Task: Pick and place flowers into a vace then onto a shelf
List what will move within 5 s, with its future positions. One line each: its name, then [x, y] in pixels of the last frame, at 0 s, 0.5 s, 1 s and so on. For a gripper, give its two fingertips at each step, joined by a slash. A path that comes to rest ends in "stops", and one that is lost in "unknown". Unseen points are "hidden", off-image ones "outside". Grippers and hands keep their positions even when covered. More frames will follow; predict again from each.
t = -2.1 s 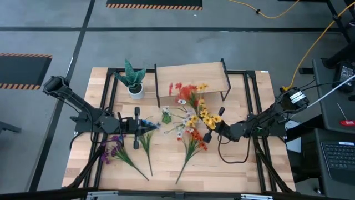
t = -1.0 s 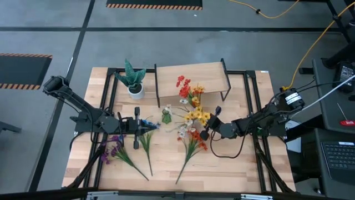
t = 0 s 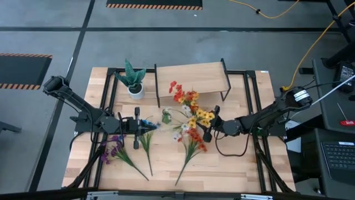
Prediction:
clear glass vase: [196, 123] [196, 123] [196, 123] [196, 123] [196, 123] [196, 123] [196, 123] [195, 123] [197, 122] [201, 120] [204, 116]
yellow flower bunch: [197, 113] [198, 113] [197, 113] [197, 113] [197, 113] [197, 113] [196, 113] [196, 113] [200, 112] [207, 109] [212, 104]
red flower bunch: [186, 99] [186, 99] [186, 99] [186, 99] [186, 99] [186, 99] [185, 100] [185, 100] [187, 97] [191, 93] [196, 86]
white flower bunch: [181, 124] [181, 125] [181, 125] [181, 125] [181, 125] [181, 125] [181, 125] [180, 125] [183, 124] [190, 123] [195, 118]
robot's right gripper: [195, 122]/[198, 114] [197, 123]/[201, 115] [201, 129]/[204, 120] [196, 128]/[199, 120] [193, 126]/[196, 118] [192, 126]/[195, 119] [192, 126]/[195, 119] [193, 124]/[194, 121] [193, 123]/[194, 119] [195, 120]/[197, 116] [197, 115]/[199, 111]

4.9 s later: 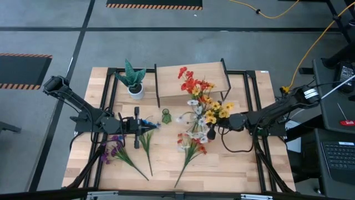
clear glass vase: [204, 118] [207, 104] [210, 90] [214, 76] [213, 76] [212, 75] [211, 75] [211, 76] [211, 76] [210, 77] [210, 79]
yellow flower bunch: [212, 107] [214, 91] [217, 74] [220, 58] [219, 58] [217, 58] [216, 58] [215, 60] [215, 61] [213, 63] [211, 65]
red flower bunch: [195, 89] [202, 74] [209, 58] [217, 42] [217, 42] [217, 41] [216, 41] [215, 42] [215, 42] [214, 44] [213, 46]
white flower bunch: [195, 123] [195, 99] [196, 76] [196, 53] [196, 53] [196, 52] [195, 52] [194, 53] stops
robot's right gripper: [197, 117]/[199, 113] [197, 98]/[199, 94] [205, 79]/[209, 77] [210, 73]/[214, 71] [211, 72]/[215, 70] [212, 71]/[215, 69] [210, 71]/[214, 70] [208, 73]/[214, 70] [208, 73]/[213, 71] [208, 74]/[214, 70] [206, 77]/[214, 71]

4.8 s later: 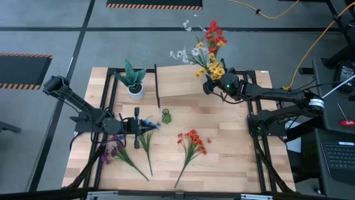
robot's left gripper: [156, 127]/[156, 128] [156, 128]/[156, 128] [156, 128]/[156, 128] [156, 128]/[156, 128] [156, 128]/[156, 128] [156, 127]/[156, 128] [156, 127]/[156, 128] [156, 127]/[156, 128] [161, 129]/[161, 129] [168, 139]/[168, 139] [157, 143]/[157, 143]
robot's right gripper: [206, 76]/[214, 71] [208, 77]/[216, 72] [205, 79]/[213, 73] [206, 77]/[214, 71] [207, 81]/[214, 74] [213, 88]/[218, 80] [213, 101]/[216, 95] [209, 109]/[210, 108] [210, 113]/[210, 113] [210, 114]/[210, 114] [210, 116]/[210, 116]

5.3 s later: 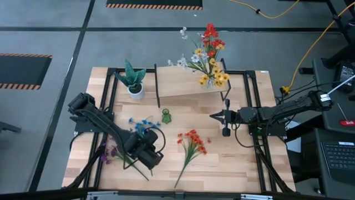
blue flower bunch: [145, 139] [145, 139] [145, 139] [145, 139] [144, 139] [144, 139] [149, 138] [161, 130] [167, 123] [177, 129] [188, 137]
robot's left gripper: [153, 148]/[153, 148] [148, 153]/[151, 155] [144, 150]/[150, 152] [144, 150]/[150, 151] [144, 149]/[150, 149] [145, 149]/[149, 149] [147, 150]/[147, 150] [158, 144]/[158, 144] [163, 136]/[163, 137] [165, 127]/[165, 127] [176, 139]/[176, 139]

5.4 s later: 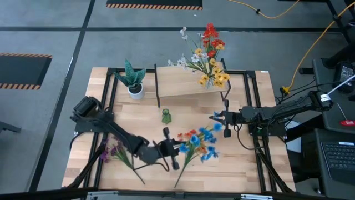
blue flower bunch: [197, 143] [187, 128] [176, 114] [168, 101] [168, 101] [172, 103] [172, 103] [168, 106] [157, 115] stops
robot's left gripper: [189, 143]/[189, 143] [180, 129]/[180, 129] [169, 110]/[169, 110] [170, 104]/[170, 104] [170, 105]/[170, 105] [172, 105]/[172, 106] [172, 108]/[172, 108] [168, 110]/[169, 112] [164, 111]/[166, 114] [162, 111]/[166, 115] [158, 118]/[161, 123]

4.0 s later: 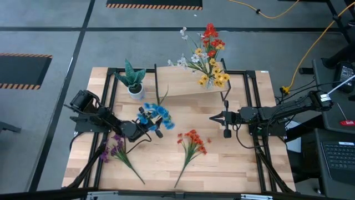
robot's left gripper: [164, 111]/[166, 114] [162, 111]/[166, 115] [158, 118]/[161, 123] [152, 129]/[157, 135] [165, 153]/[167, 160] [165, 156]/[167, 159] [156, 163]/[156, 163] [141, 176]/[141, 176] [135, 178]/[135, 178] [138, 176]/[138, 176] [129, 172]/[130, 172]

